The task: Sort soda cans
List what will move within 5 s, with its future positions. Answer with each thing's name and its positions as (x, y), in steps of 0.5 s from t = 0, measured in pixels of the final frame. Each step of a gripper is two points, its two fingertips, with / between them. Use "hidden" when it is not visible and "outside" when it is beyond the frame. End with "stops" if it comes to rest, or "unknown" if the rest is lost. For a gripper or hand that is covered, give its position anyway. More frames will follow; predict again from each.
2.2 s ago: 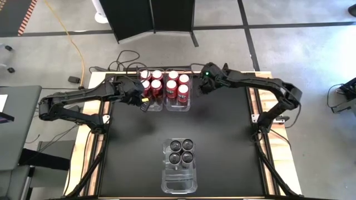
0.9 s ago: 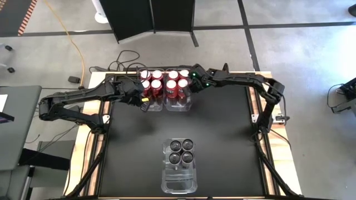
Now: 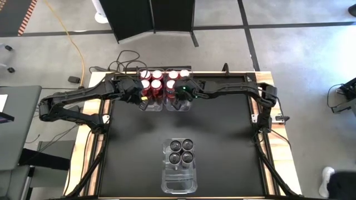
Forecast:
robot's left gripper: (144, 98)/(144, 98) (141, 100)/(141, 100) (141, 100)/(141, 100) (141, 103)/(141, 103) (142, 97)/(142, 97) (143, 90)/(143, 90) (138, 92)/(138, 92) (149, 111)/(149, 111) (152, 129)/(152, 129) (151, 138)/(151, 138) (150, 141)/(150, 141)
robot's right gripper: (173, 95)/(173, 94) (170, 93)/(170, 93) (173, 88)/(173, 88) (175, 88)/(175, 87) (180, 85)/(180, 85) (180, 86)/(180, 85) (197, 97)/(198, 96) (206, 118)/(207, 117) (206, 135)/(207, 134) (197, 144)/(198, 143) (194, 155)/(199, 151)

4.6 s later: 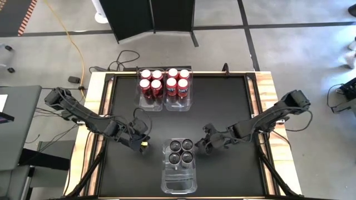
clear bin of silver cans: (179, 166) (178, 167) (178, 167) (178, 167) (178, 167) (179, 168) (183, 170) (185, 168) (190, 160) stops
robot's right gripper: (194, 145)/(197, 143) (195, 154)/(200, 150) (193, 147)/(197, 144) (192, 146)/(197, 143) (192, 144)/(195, 142) (189, 146)/(192, 144) (190, 144)/(192, 143) (191, 142)/(192, 141) (196, 133)/(198, 133) (205, 123)/(207, 122) (203, 137)/(205, 135)

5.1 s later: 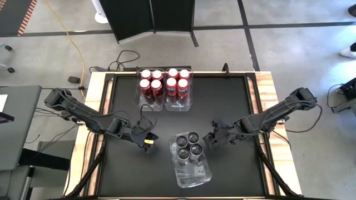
clear bin of silver cans: (190, 160) (190, 160) (190, 160) (190, 160) (190, 160) (191, 158) (192, 149) (190, 142) (191, 140) stops
robot's left gripper: (158, 138)/(158, 138) (163, 143)/(163, 143) (164, 140)/(165, 143) (162, 148)/(163, 151) (168, 158)/(169, 160) (174, 155)/(174, 155) (178, 141)/(178, 141) (180, 131)/(180, 131) (182, 124)/(182, 124) (174, 127)/(174, 127) (164, 163)/(164, 163)
robot's right gripper: (203, 139)/(206, 137) (201, 131)/(204, 127) (199, 131)/(200, 126) (206, 144)/(206, 140) (210, 152)/(211, 151) (206, 148)/(206, 148) (206, 145)/(206, 144) (207, 138)/(207, 138) (210, 131)/(210, 131) (213, 130)/(213, 130) (212, 149)/(212, 149)

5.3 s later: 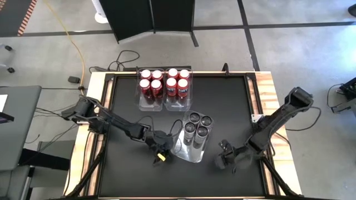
clear bin of silver cans: (192, 137) (202, 131) (205, 126) (205, 126) (205, 125) (206, 122) (206, 118) (206, 117) (207, 116) (207, 114) (207, 108)
robot's left gripper: (172, 162)/(172, 162) (184, 154)/(184, 154) (188, 145)/(188, 145) (186, 153)/(186, 153) (186, 154)/(186, 154) (192, 147)/(192, 147) (194, 138)/(194, 138) (194, 138)/(194, 138) (195, 136)/(195, 136) (194, 134)/(194, 134) (194, 126)/(194, 126)
robot's right gripper: (210, 162)/(210, 161) (208, 177)/(208, 177) (205, 160)/(205, 160) (214, 149)/(214, 149) (219, 133)/(219, 133) (219, 122)/(220, 122) (220, 115)/(220, 115) (226, 115)/(226, 115) (226, 117)/(226, 117) (221, 114)/(221, 114) (221, 105)/(221, 105)

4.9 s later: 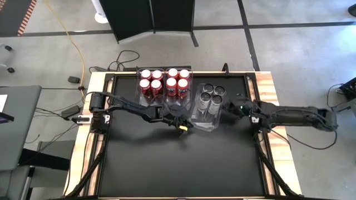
clear bin of silver cans: (207, 108) (207, 106) (206, 103) (207, 101) (207, 101) (207, 101) (207, 101) (207, 101) (206, 99) (207, 94) (207, 91)
robot's left gripper: (194, 127)/(194, 127) (194, 127)/(194, 127) (194, 124)/(194, 124) (193, 119)/(193, 119) (192, 122)/(192, 122) (189, 118)/(189, 118) (173, 118)/(173, 118) (171, 116)/(171, 116) (170, 116)/(170, 116) stops
robot's right gripper: (221, 107)/(221, 107) (221, 97)/(221, 97) (217, 93)/(217, 93) (216, 90)/(216, 90) (219, 89)/(219, 89) (221, 98)/(221, 98) (219, 118)/(219, 118) (216, 129)/(216, 129) (209, 121)/(209, 121) (208, 116)/(208, 116) (209, 110)/(209, 110)

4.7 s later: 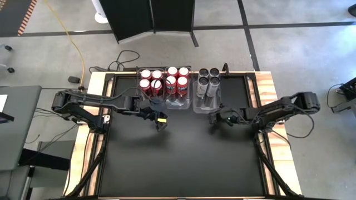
robot's left gripper: (168, 117)/(168, 117) (168, 116)/(168, 116) (162, 116)/(162, 116) (159, 105)/(159, 105) (159, 105)/(159, 105) (158, 106)/(158, 106) (156, 106)/(156, 106) (153, 103)/(153, 103) (149, 104)/(149, 104) (152, 102)/(152, 102) (154, 98)/(154, 98)
robot's right gripper: (208, 114)/(208, 114) (208, 109)/(208, 109) (207, 112)/(207, 112) (231, 81)/(231, 81) (228, 76)/(228, 76) (221, 75)/(221, 75) (216, 72)/(216, 72) (214, 73)/(214, 73) (216, 68)/(216, 68) (217, 62)/(217, 62) (206, 79)/(206, 79)

